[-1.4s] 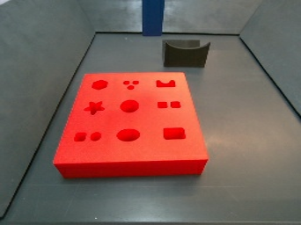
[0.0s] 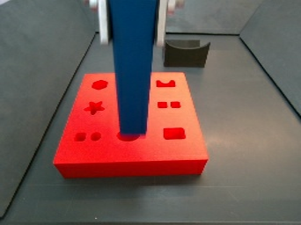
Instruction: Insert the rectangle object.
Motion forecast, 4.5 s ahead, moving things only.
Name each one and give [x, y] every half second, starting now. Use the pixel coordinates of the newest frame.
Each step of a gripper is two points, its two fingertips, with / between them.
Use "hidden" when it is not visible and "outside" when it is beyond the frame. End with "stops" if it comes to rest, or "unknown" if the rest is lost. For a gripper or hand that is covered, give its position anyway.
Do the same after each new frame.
blue rectangular peg: [133, 65] [167, 51] [190, 51] [195, 68] [192, 76] [188, 80] [185, 89] [183, 102] [178, 118] [176, 128]
red board with shaped holes: [132, 124] [132, 124] [132, 124] [132, 124] [132, 124] [132, 124] [132, 124] [132, 124] [131, 127] [130, 130]
gripper: [156, 36]/[111, 35] outside [213, 37]/[174, 37] [214, 45]/[179, 47] [211, 58]/[179, 58] [207, 63]/[175, 63] [203, 73]/[172, 74] [200, 89]/[172, 89] [190, 118]/[162, 117] [190, 117]/[162, 117]

